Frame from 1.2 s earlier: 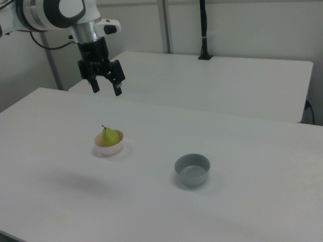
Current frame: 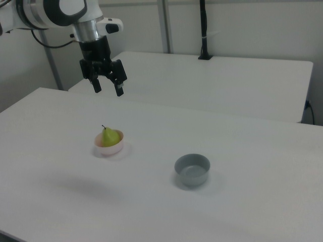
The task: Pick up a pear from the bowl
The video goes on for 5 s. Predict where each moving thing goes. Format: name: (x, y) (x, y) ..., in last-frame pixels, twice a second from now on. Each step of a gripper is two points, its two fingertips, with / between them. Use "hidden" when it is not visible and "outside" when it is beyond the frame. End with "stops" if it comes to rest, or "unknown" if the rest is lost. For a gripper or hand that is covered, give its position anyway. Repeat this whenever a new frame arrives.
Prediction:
gripper: (121, 95)/(100, 92) (119, 96)/(98, 94) (112, 99)/(92, 98) (116, 107)/(96, 105) (115, 117)/(95, 116) (116, 120)/(98, 118) (117, 125)/(99, 123) (120, 130)/(102, 127) (121, 135)/(103, 132) (118, 138)/(102, 136) (117, 140)/(104, 138)

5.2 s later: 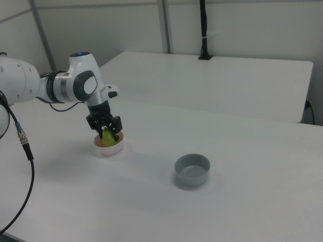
green pear: (110, 138) (107, 129) (103, 121) (116, 122) (131, 128) (142, 141) (146, 148) (146, 152) stops
gripper: (117, 140)/(104, 138) (115, 134)/(102, 132) (109, 122)/(96, 121) (117, 122)/(104, 121) (140, 128)/(126, 127) (151, 143)/(136, 140) (154, 152)/(139, 149) (156, 146)/(137, 143) (139, 123)/(119, 120) (120, 105)/(99, 103) (113, 99)/(93, 97)

